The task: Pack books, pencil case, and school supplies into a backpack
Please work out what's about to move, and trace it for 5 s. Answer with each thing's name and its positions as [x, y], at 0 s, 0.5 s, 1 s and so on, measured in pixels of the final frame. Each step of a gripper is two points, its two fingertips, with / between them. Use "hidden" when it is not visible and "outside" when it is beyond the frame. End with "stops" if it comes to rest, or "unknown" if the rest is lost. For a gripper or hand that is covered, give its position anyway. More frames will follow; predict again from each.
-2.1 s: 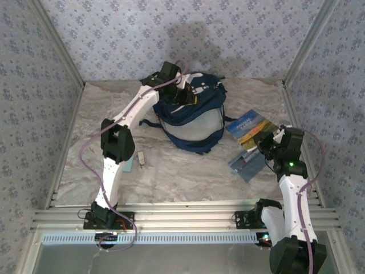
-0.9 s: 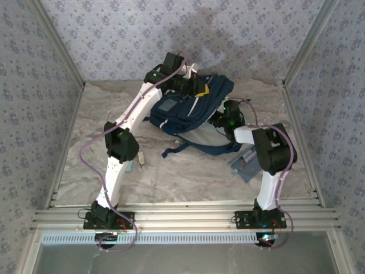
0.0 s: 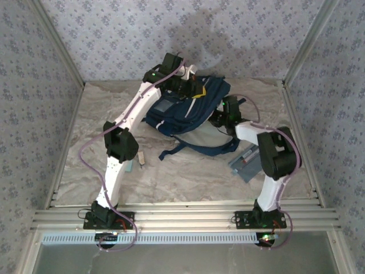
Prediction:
navy blue backpack: [193, 115] [193, 116] [192, 120] [193, 120] [182, 118] stops
left gripper: [204, 88]/[205, 91] [203, 93]/[204, 96] [192, 106]/[193, 111] [163, 118]/[159, 124] [162, 102]/[157, 110] [169, 85]/[165, 92] [182, 100]/[180, 106] [185, 114]/[182, 118] [205, 119]/[202, 123] [211, 119]/[208, 124] [208, 125]/[206, 128]
right gripper: [208, 115]/[209, 119] [232, 114]/[233, 120] [236, 123]/[237, 129] [222, 118]/[224, 124] [204, 133]/[210, 135] [180, 134]/[188, 135] [209, 111]/[215, 113] [209, 112]/[213, 115] [213, 115]/[216, 118] stops

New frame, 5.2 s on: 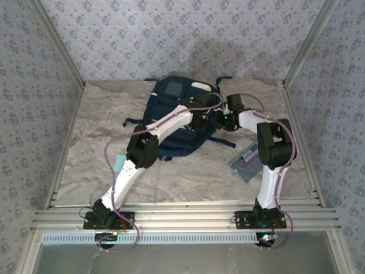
left gripper: [207, 128]/[205, 130] [201, 111]/[199, 115] [200, 99]/[198, 102] [198, 90]/[197, 94] [198, 90]/[197, 94] [199, 91]/[198, 95] [199, 92]/[198, 95] [200, 92]/[198, 95] [200, 93]/[199, 97] [201, 95]/[200, 99] [203, 98]/[202, 102]
right gripper: [214, 118]/[216, 120] [218, 112]/[220, 115] [220, 114]/[222, 118] [222, 116]/[225, 120] [221, 115]/[221, 122] [217, 113]/[214, 123] [217, 110]/[213, 122] [219, 107]/[214, 120] [220, 110]/[216, 121] [217, 116]/[217, 124] [215, 125]/[217, 131]

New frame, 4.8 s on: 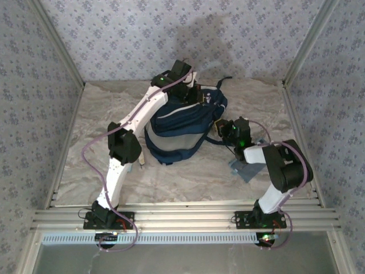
navy blue backpack: [182, 122] [184, 122] [185, 122] [188, 122] [191, 122] [194, 121] [194, 118] [195, 116] [197, 114] [200, 114] [204, 117]
left gripper: [203, 97]/[202, 100] [204, 100]/[202, 103] [204, 103]/[202, 106] [208, 113]/[205, 117] [214, 125]/[208, 129] [216, 134]/[209, 138] [209, 131]/[206, 134] [199, 125]/[194, 130] [189, 120]/[181, 126] [182, 118]/[174, 124] [179, 120]/[173, 126]
right gripper: [216, 122]/[217, 129] [214, 131]/[217, 135] [213, 140]/[216, 141] [215, 141]/[219, 142] [218, 141]/[222, 142] [218, 142]/[223, 143] [208, 150]/[212, 150] [207, 146]/[211, 147] [206, 142]/[210, 144] [202, 142]/[207, 143] [195, 147]/[200, 147]

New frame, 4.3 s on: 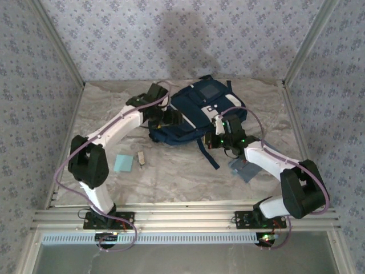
navy blue backpack: [198, 112] [203, 116] [207, 119] [210, 122] [208, 123] [207, 125] [207, 125] [206, 124] [207, 124] [209, 122] [211, 121]
left gripper: [182, 117]/[174, 123] [180, 119]/[173, 125] [178, 122]/[173, 127] [176, 123]/[172, 128] [176, 118]/[172, 123] [177, 118]/[172, 123] [180, 134]/[176, 136] [183, 150]/[180, 150] [182, 153]/[180, 151] [184, 152]/[182, 151] [187, 151]/[184, 150]
right gripper: [205, 140]/[210, 142] [198, 145]/[203, 146] [191, 150]/[195, 150] [182, 153]/[187, 152] [182, 142]/[188, 142] [185, 133]/[192, 136] [201, 138]/[207, 142] [216, 143]/[222, 148] [220, 143]/[224, 148] [220, 142]/[223, 146] [219, 141]/[222, 143]

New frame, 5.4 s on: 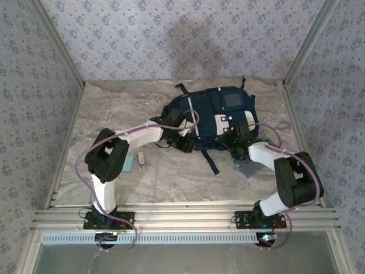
navy blue backpack: [210, 119] [210, 119] [210, 119] [214, 115] [214, 110] [218, 109] [221, 110] [224, 114] [229, 118] [233, 117] [233, 116]
left gripper: [193, 148]/[188, 147] [194, 152]/[190, 149] [189, 150]/[188, 148] [178, 143]/[176, 141] [180, 138]/[178, 137] [198, 137]/[194, 136] [210, 137]/[205, 137] [200, 133]/[195, 133] [182, 126]/[178, 127] [188, 127]/[184, 128] [198, 126]/[193, 127]
right gripper: [218, 139]/[220, 142] [218, 139]/[220, 142] [219, 139]/[221, 142] [229, 135]/[231, 138] [233, 117]/[237, 123] [224, 122]/[231, 133] [216, 131]/[223, 144] [223, 135]/[228, 144] [236, 138]/[239, 143] [240, 136]/[245, 142] [244, 129]/[248, 135]

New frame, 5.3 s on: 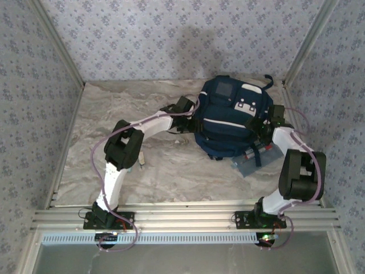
navy blue backpack: [233, 116] [216, 119] [204, 116] [203, 116] [201, 115] stops
left gripper: [201, 126]/[197, 128] [194, 138]/[192, 139] [208, 143]/[202, 142] [212, 137]/[205, 135] [207, 143]/[201, 140] [207, 135]/[200, 133] [213, 131]/[206, 130] [216, 134]/[209, 134] [217, 139]/[211, 138] [220, 137]/[216, 138] [220, 138]/[218, 139]
right gripper: [247, 123]/[252, 129] [237, 118]/[240, 122] [228, 102]/[232, 109] [226, 127]/[231, 134] [222, 138]/[227, 143] [223, 136]/[225, 138] stops

